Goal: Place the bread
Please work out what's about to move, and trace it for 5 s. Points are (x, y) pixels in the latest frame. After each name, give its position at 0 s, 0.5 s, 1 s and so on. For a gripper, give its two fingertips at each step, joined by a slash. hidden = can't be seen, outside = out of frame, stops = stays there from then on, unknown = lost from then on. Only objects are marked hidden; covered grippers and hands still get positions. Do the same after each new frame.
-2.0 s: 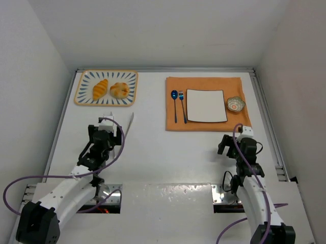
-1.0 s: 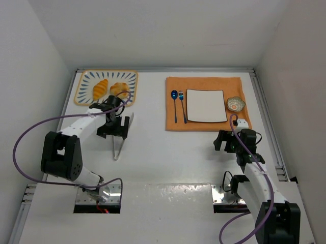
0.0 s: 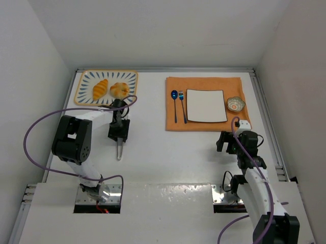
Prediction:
metal tongs: (120, 135) (117, 109) (109, 96) (95, 89) (92, 89) (93, 89) (94, 89) (94, 91) (94, 84) (117, 77) (178, 89)
striped croissant: (100, 89) (100, 89) hidden hidden (100, 89) (100, 89) (100, 88) (100, 88) (101, 81) (126, 71) (188, 84)
robot's left gripper: (117, 140)/(125, 141) (113, 114)/(122, 117) (104, 101)/(113, 104) (86, 95)/(96, 97) (86, 95)/(96, 97) (86, 94)/(97, 95) (85, 91)/(97, 92) (89, 97)/(96, 97) (87, 90)/(93, 91) (120, 73)/(125, 76) (180, 89)/(184, 93)
robot's right gripper: (217, 142)/(235, 143) (217, 139)/(234, 140) (214, 128)/(231, 127) (211, 124)/(227, 122) (209, 124)/(226, 121) (208, 123)/(224, 120) (206, 123)/(222, 120) (206, 124)/(222, 121) (206, 123)/(223, 120) (220, 123)/(238, 125) (227, 123)/(245, 126)

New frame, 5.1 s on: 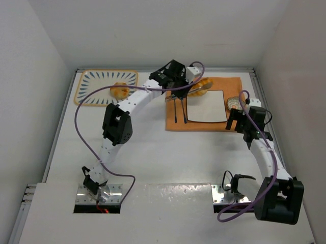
metal tongs: (190, 91) (193, 98) (193, 98) (184, 86) (130, 74) (106, 87) (107, 91) (106, 92) (142, 86) (195, 95) (199, 104)
striped croissant: (200, 87) (203, 96) (201, 98) stops
round bread roll: (120, 90) (120, 90) (120, 90) (120, 90) (120, 90) (120, 90) (120, 90) (120, 90) (159, 85) (216, 97) (217, 108)
robot's left gripper: (182, 92)/(186, 96) (187, 100)/(190, 104) (185, 98)/(193, 106) (183, 86)/(190, 93) (120, 75)/(130, 79) (95, 91)/(106, 92) (99, 97)/(109, 97) (103, 99)/(108, 99) (120, 79)/(125, 80) (192, 99)/(196, 103) (195, 107)/(199, 111)
robot's right gripper: (228, 123)/(247, 126) (230, 123)/(249, 126) (230, 124)/(249, 127) (228, 125)/(247, 127) (222, 125)/(240, 126) (212, 124)/(230, 123) (215, 123)/(233, 122) (216, 124)/(234, 122) (230, 123)/(249, 127) (244, 126)/(263, 134) (240, 129)/(260, 136)

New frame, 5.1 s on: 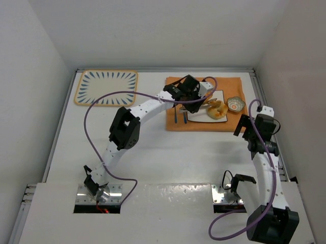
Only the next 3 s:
metal tongs: (200, 106) (196, 100) (167, 89) (142, 97) (144, 107) (146, 114) (146, 114)
robot's left gripper: (194, 107)/(197, 111) (191, 104)/(197, 111) (163, 78)/(171, 82) (135, 106)/(143, 108) (136, 119)/(146, 122) (138, 117)/(153, 120) (138, 104)/(152, 113)
robot's right gripper: (240, 129)/(259, 135) (238, 129)/(257, 135) (236, 130)/(256, 135) (236, 130)/(255, 136) (237, 135)/(257, 142) (232, 146)/(251, 154) (228, 154)/(245, 165)

